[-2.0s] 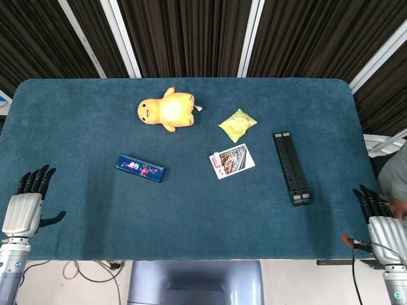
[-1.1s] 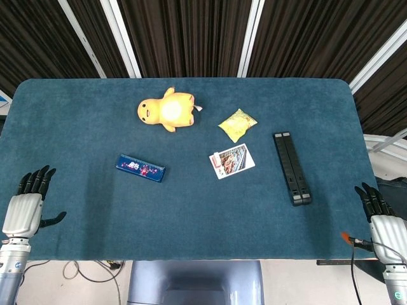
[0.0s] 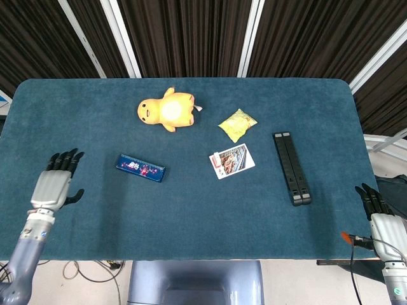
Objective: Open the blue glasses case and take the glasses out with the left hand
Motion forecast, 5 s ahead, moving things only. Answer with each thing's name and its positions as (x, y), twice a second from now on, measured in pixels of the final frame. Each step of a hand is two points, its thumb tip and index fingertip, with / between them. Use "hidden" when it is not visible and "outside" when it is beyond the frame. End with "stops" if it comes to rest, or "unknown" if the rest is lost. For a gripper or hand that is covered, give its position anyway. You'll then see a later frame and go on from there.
left robot hand: (83, 189)/(83, 152) (111, 173)/(118, 144) (120, 174)/(128, 148) (122, 177)/(131, 151) (124, 178)/(131, 150) (128, 178)/(136, 150) (129, 177)/(137, 150) (130, 177)/(138, 150) (129, 175)/(136, 148) (129, 170)/(136, 146) (124, 154)/(126, 127)

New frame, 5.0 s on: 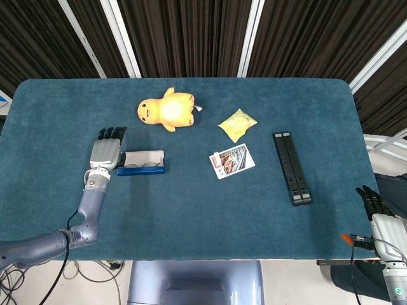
blue glasses case: (141, 163) (141, 158) (141, 157) (140, 157) (136, 162) (132, 174) (136, 184) (139, 187) (139, 187) (138, 191) (137, 196)
wire-rimmed glasses: (141, 166) (141, 166) (141, 166) (140, 166) (138, 169) (140, 176) (144, 179) (146, 179) (146, 179) (144, 181) (140, 184)
left robot hand: (124, 154)/(126, 127) (116, 166)/(119, 134) (115, 178)/(120, 150) (115, 184)/(122, 163) (117, 192)/(125, 174) (130, 207)/(140, 187) (147, 207)/(159, 182) (148, 192)/(160, 164) (141, 184)/(151, 158) (134, 183)/(139, 165) (122, 187)/(127, 170)

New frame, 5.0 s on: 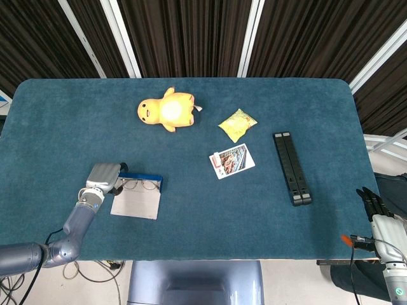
blue glasses case: (137, 196) (137, 196) (137, 196) (137, 196) (137, 196) (137, 196) (136, 191) (132, 183) (127, 178) stops
wire-rimmed glasses: (140, 184) (140, 184) (140, 184) (140, 184) (140, 184) (140, 184) (138, 180) (134, 172) (127, 169) (125, 176) (121, 194)
left robot hand: (122, 187)/(127, 170) (134, 181)/(139, 170) (138, 180)/(142, 170) (140, 180)/(144, 171) (139, 180)/(143, 173) (140, 179)/(143, 173) (138, 175)/(141, 169) (133, 167)/(136, 160) (126, 164)/(129, 156) (125, 163)/(128, 156) (124, 166)/(127, 154)

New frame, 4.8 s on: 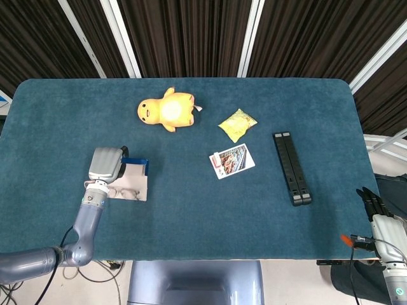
wire-rimmed glasses: (121, 193) (120, 196) (120, 196) (120, 196) (120, 196) (120, 196) (121, 196) (130, 195) (159, 193) (177, 194) (177, 194)
left robot hand: (124, 164)/(127, 157) (125, 168)/(126, 150) (120, 180)/(121, 169) (116, 190)/(118, 185) (116, 192)/(117, 187) (115, 193)/(116, 189) (118, 194)/(119, 190) (128, 193)/(129, 189) (158, 192)/(159, 188) (171, 193)/(173, 184) (163, 193)/(166, 177)

